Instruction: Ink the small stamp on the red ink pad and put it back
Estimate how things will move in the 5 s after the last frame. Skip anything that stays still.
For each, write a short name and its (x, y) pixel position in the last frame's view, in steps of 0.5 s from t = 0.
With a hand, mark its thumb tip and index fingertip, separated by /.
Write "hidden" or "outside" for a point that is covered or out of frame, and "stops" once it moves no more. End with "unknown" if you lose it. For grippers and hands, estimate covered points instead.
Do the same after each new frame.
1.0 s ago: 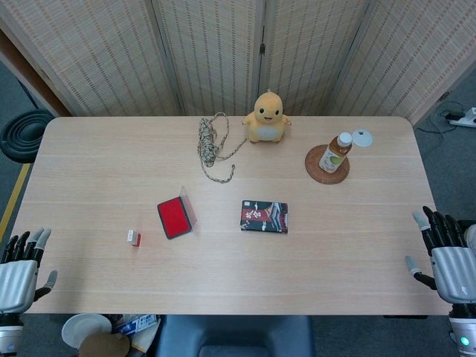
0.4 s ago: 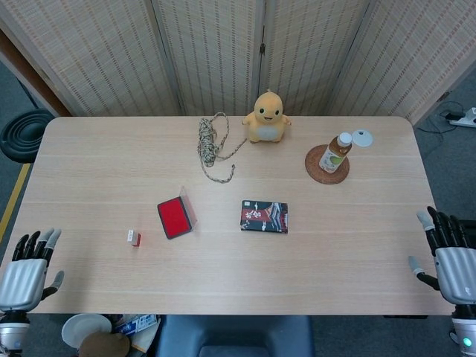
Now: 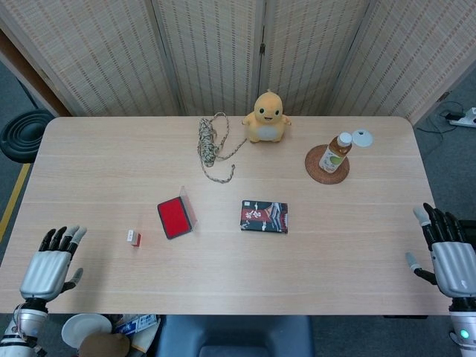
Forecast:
small white and red stamp: (134, 238) (134, 238) (134, 238) (134, 238) (134, 238) (134, 238) (134, 238) (134, 239) (133, 239) (134, 235) (144, 227)
left robot hand: (81, 268)/(85, 228) (100, 261)/(107, 226) (115, 251)/(123, 220) (115, 254)/(125, 219) (125, 250)/(131, 220) (128, 248)/(133, 222) (131, 247)/(135, 225) (132, 246)/(135, 228) (132, 245)/(134, 230) (132, 241)/(135, 227) (142, 233)/(146, 219)
right robot hand: (408, 254)/(415, 208) (404, 254)/(411, 209) (408, 253)/(415, 208) (411, 251)/(419, 205) (413, 251)/(421, 205) (414, 251)/(421, 205) (414, 251)/(422, 205) (415, 251)/(423, 205) (416, 251)/(425, 204) (416, 250)/(425, 203) (418, 248)/(429, 201)

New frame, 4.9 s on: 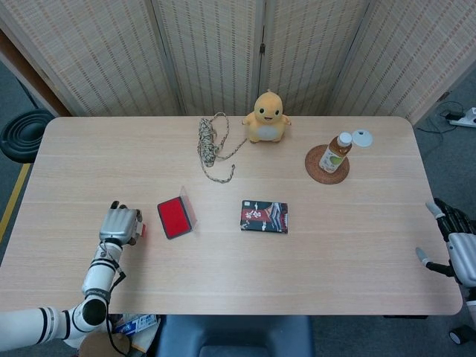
small white and red stamp: (139, 229) (158, 219) (169, 218) (172, 219) (170, 220) (155, 223) (138, 229) (135, 232) (136, 232) stops
left robot hand: (137, 236)/(141, 222) (156, 227)/(161, 212) (166, 225)/(171, 211) (170, 226)/(174, 212) (168, 227)/(173, 213) (154, 230)/(157, 215) (136, 236)/(139, 221) (133, 239)/(136, 224) (133, 240)/(138, 218) (132, 242)/(136, 203) (111, 241)/(111, 201)
right robot hand: (417, 248)/(427, 202) (422, 246)/(433, 199) (426, 246)/(438, 199) (428, 247)/(440, 199) (429, 248)/(440, 199) (425, 248)/(436, 200) (417, 250)/(426, 203) stops

